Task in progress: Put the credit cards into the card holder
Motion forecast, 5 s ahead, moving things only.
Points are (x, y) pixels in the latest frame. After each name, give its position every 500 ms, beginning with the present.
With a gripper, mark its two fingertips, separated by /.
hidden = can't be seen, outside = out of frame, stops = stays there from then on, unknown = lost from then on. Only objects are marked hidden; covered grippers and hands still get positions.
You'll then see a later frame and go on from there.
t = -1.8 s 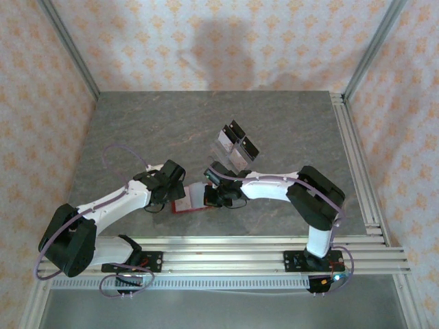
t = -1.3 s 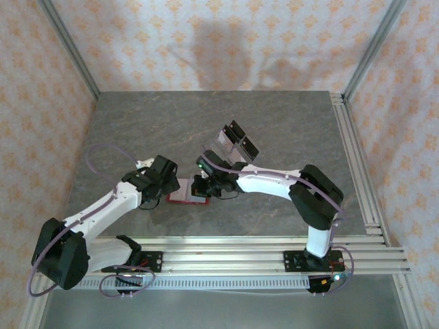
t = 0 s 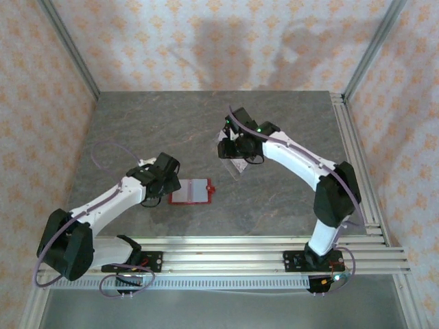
red card holder: (190, 191) (190, 191) (190, 191) (190, 191) (190, 191) (190, 191) (189, 192) (193, 193) (207, 196) (220, 196) (222, 196)
pale pink credit card: (238, 160) (238, 160) (237, 161) (235, 160) (233, 152) (198, 173) (193, 185) (197, 187) (211, 188) (221, 187) (224, 188)
robot's left gripper: (147, 192)/(171, 183) (148, 194)/(173, 186) (149, 193)/(173, 185) (149, 193)/(173, 185) (148, 193)/(172, 186) (145, 197)/(169, 189) (145, 197)/(169, 189) (145, 197)/(169, 189) (145, 196)/(169, 189) (166, 189)/(191, 186) (179, 190)/(204, 190)
robot's right gripper: (222, 154)/(232, 153) (238, 159)/(245, 156) (238, 161)/(242, 159) (238, 160)/(238, 160) (235, 152)/(235, 152) (202, 175)/(202, 175) (195, 183)/(195, 183) (200, 187)/(200, 187) (223, 189)/(223, 189) (226, 189)/(226, 189) (232, 195)/(232, 195)

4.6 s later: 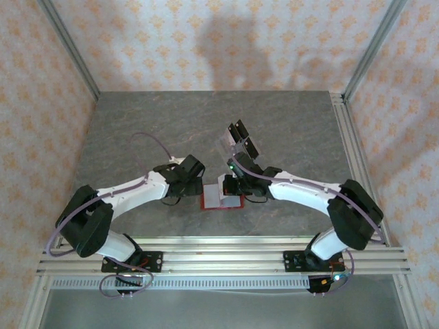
pale pink credit card: (223, 186) (225, 188) (226, 190) (227, 191) (223, 190) (224, 191) (222, 192) (220, 193) (219, 194) stops
robot's left gripper: (170, 188)/(195, 186) (182, 190)/(206, 191) (180, 192)/(204, 193) stops
robot's right gripper: (225, 187)/(225, 187) (231, 194)/(231, 194) (233, 194)/(233, 194) (228, 191)/(228, 191) (226, 191)/(226, 191) (226, 193)/(226, 193) (223, 192)/(223, 192) (223, 194)/(223, 194) stops

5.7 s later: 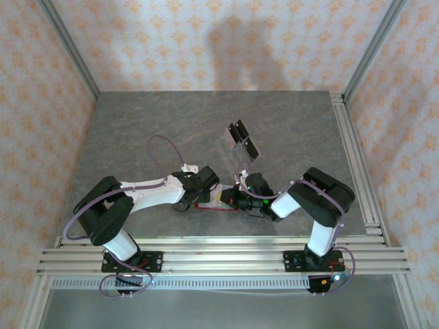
pale pink credit card: (215, 196) (213, 196) (213, 196) (212, 196) (211, 196) (211, 196) (211, 196) (210, 196) (208, 196) stops
robot's left gripper: (177, 193)/(201, 193) (173, 192)/(198, 191) (161, 193)/(186, 190) (162, 196)/(187, 194) (163, 199)/(188, 197) stops

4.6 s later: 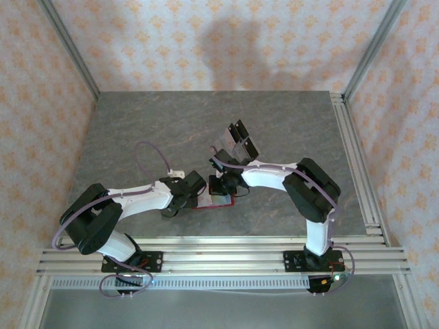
robot's left gripper: (165, 199)/(189, 198) (164, 199)/(189, 198) (160, 195)/(185, 193) (156, 202)/(181, 200) (159, 202)/(184, 200) (160, 202)/(185, 201) (161, 202)/(185, 201) (154, 202)/(179, 200) (150, 202)/(175, 198) (152, 200)/(177, 197) (154, 199)/(179, 196)
robot's right gripper: (212, 193)/(212, 193) (219, 194)/(219, 194) (221, 194)/(221, 194) (214, 196)/(214, 196) (214, 198)/(214, 198) (211, 198)/(211, 198) (209, 198)/(209, 198) (204, 198)/(204, 198) (203, 196)/(204, 197) (208, 181)/(217, 181) (211, 186)/(221, 184)

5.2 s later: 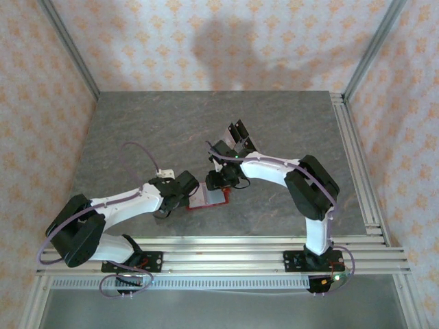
robot's left gripper: (154, 199)/(179, 196) (155, 199)/(180, 196) (156, 199)/(180, 195) (156, 199)/(181, 196) (156, 199)/(181, 196) (155, 197)/(180, 194) (155, 197)/(180, 193) (156, 196)/(181, 193) (169, 195)/(193, 191) (177, 196)/(202, 193) (178, 198)/(202, 196)
robot's right gripper: (211, 187)/(220, 185) (211, 188)/(220, 186) (212, 188)/(220, 186) (212, 188)/(220, 186) (212, 189)/(221, 186) (210, 184)/(219, 181) (211, 187)/(219, 184) (204, 189)/(212, 188) stops

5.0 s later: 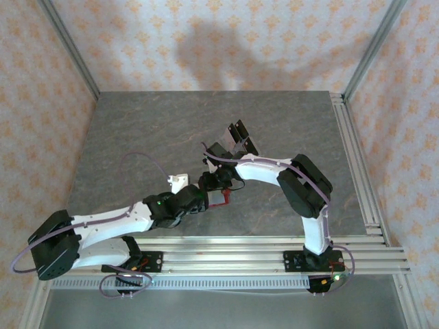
robot's left gripper: (178, 198)/(202, 196) (180, 199)/(205, 196) (182, 201)/(206, 199) (180, 202)/(204, 200) (179, 202)/(203, 200) (179, 202)/(203, 200) (172, 197)/(197, 194) (162, 198)/(187, 193) (160, 198)/(185, 192) (164, 189)/(188, 184) (162, 189)/(187, 184)
robot's right gripper: (202, 190)/(211, 188) (202, 190)/(211, 189) (202, 190)/(211, 189) (202, 190)/(211, 189) (203, 182)/(213, 182) (207, 189)/(216, 189) (190, 188)/(199, 189) (184, 190)/(192, 191) (202, 151)/(211, 153) (222, 136)/(228, 134) (228, 138)/(233, 136)

